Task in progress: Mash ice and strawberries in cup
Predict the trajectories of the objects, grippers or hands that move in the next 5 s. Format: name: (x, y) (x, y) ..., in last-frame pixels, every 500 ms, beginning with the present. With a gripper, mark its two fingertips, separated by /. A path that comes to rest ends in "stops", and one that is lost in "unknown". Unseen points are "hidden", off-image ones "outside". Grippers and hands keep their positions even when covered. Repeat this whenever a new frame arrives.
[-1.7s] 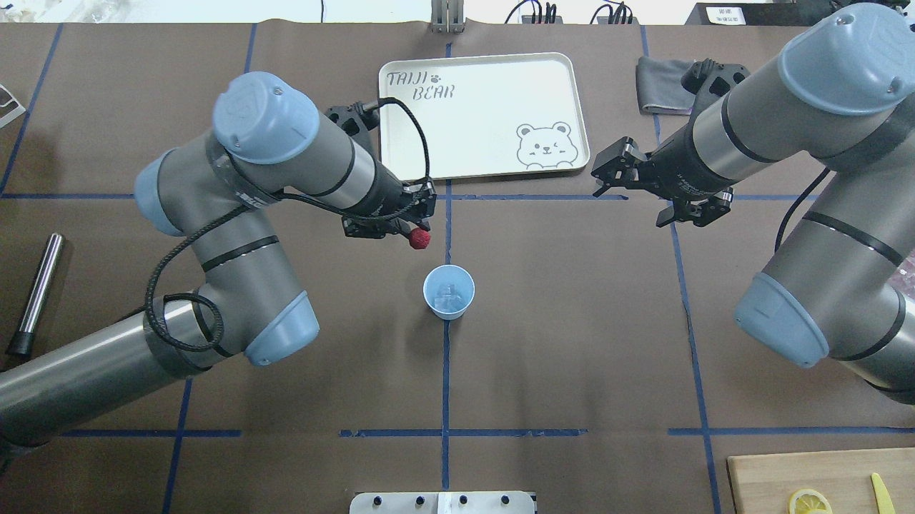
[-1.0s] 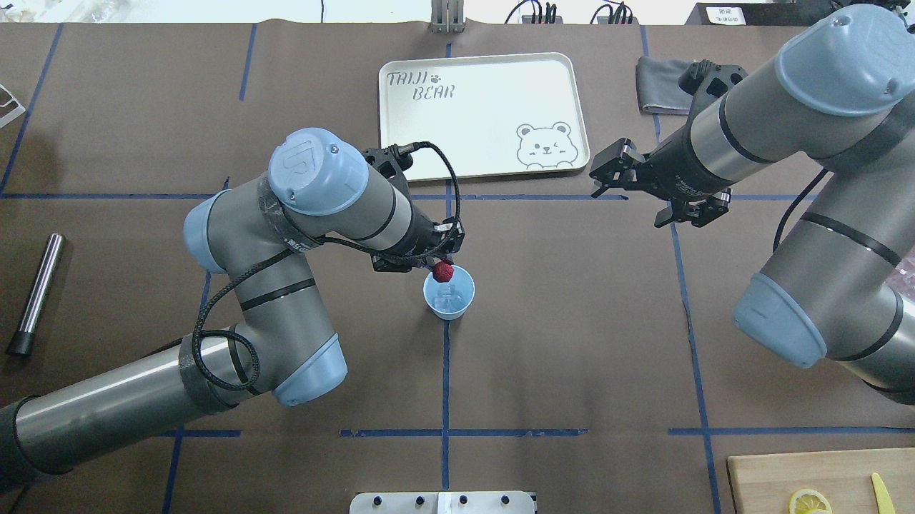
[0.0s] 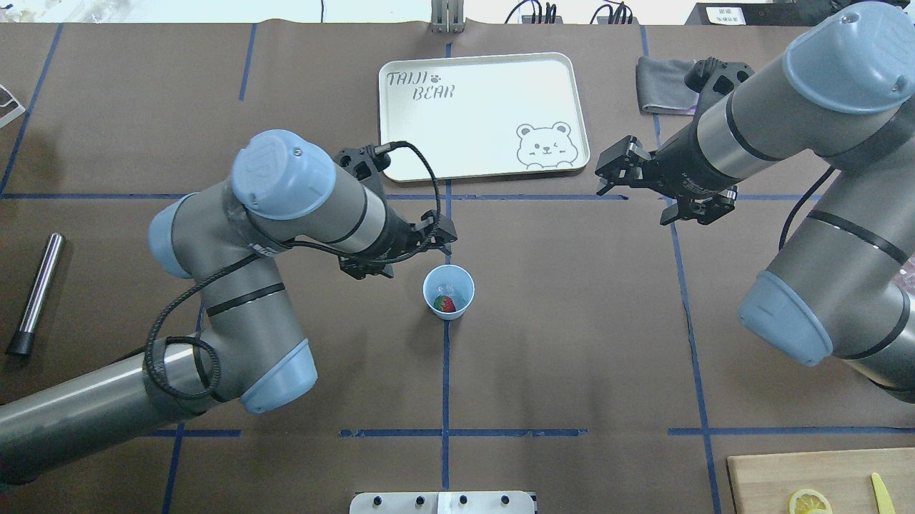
steel muddler with black tip: (37, 294) (37, 294) (37, 294) (37, 294) (37, 294) (37, 294) (37, 294) (37, 294) (37, 294) (48, 293) (98, 278)
robot's left gripper: (378, 269)/(430, 249) (225, 256)/(278, 250) (71, 235)/(126, 247) (10, 238)/(64, 247) (7, 246)/(60, 250) (14, 253)/(65, 254) (19, 254)/(67, 253) (22, 255)/(68, 254) (34, 260)/(66, 260) (49, 263)/(65, 263) (95, 243)/(109, 244)
robot's right gripper: (609, 191)/(667, 217) (678, 184)/(738, 204) (720, 189)/(781, 204) stops

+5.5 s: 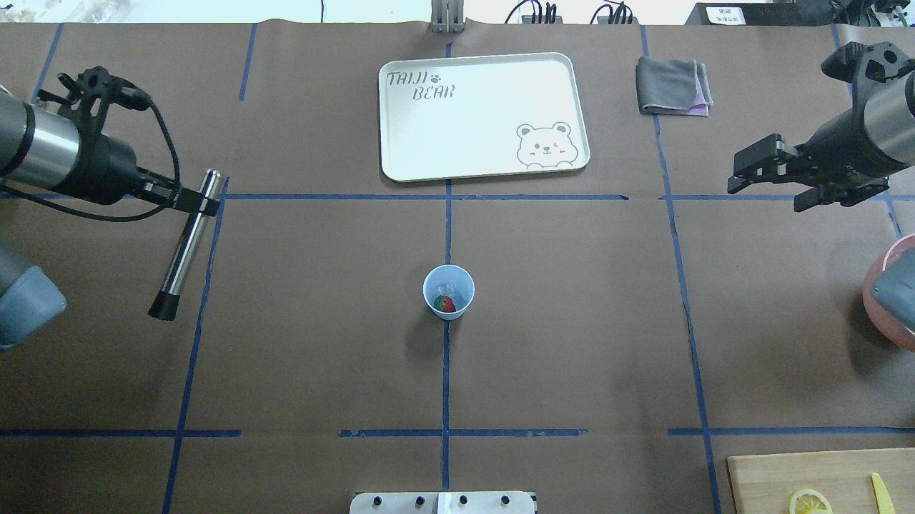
steel muddler with black tip: (187, 244) (345, 232) (440, 226) (467, 223) (466, 234) (464, 247) (461, 260) (455, 267) (463, 259) (464, 227) (392, 210)
robot's left gripper: (209, 205)/(222, 211) (371, 187)/(385, 197) (457, 186)/(472, 202) (477, 185)/(492, 200) (477, 197)/(491, 212) (467, 209)/(480, 225) (469, 230)/(482, 245) (466, 236)/(478, 251) (475, 228)/(488, 243) (479, 191)/(494, 208) (420, 165)/(436, 179)
robot's right gripper: (732, 189)/(794, 205) (745, 183)/(807, 201) (774, 175)/(836, 196) (781, 172)/(843, 193) stops

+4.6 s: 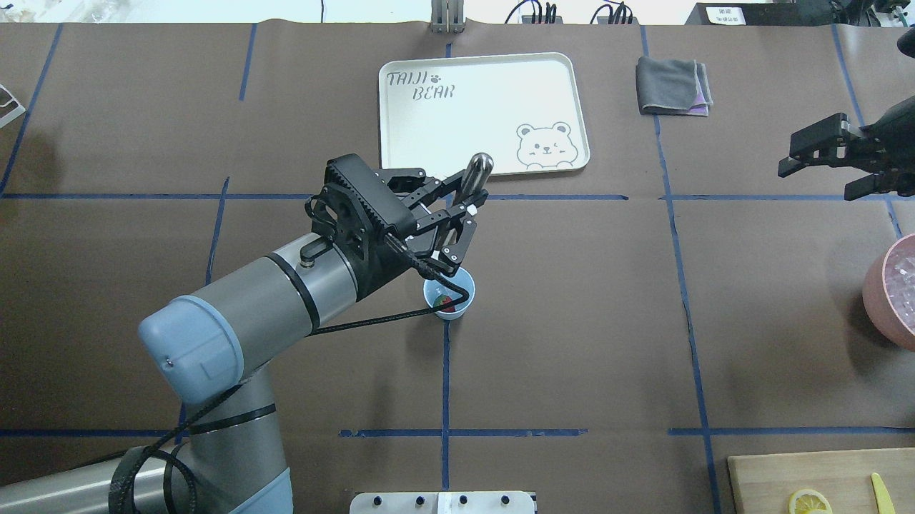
steel muddler with black tip: (463, 216) (362, 208) (260, 201) (137, 217) (33, 253) (0, 254) hidden hidden (1, 264) stops
robot's left gripper: (466, 179)/(482, 195) (398, 159)/(414, 172) (292, 144)/(308, 150) (143, 177)/(160, 182) (37, 228)/(54, 231) outside/(10, 258) outside/(2, 260) outside/(2, 260) outside/(3, 262) outside/(11, 259) outside
robot's right gripper: (783, 172)/(845, 193) (784, 173)/(846, 194) (786, 176)/(849, 196) (809, 174)/(872, 189) (862, 168)/outside (898, 170)/outside (900, 171)/outside (900, 171)/outside (899, 170)/outside (900, 168)/outside outside

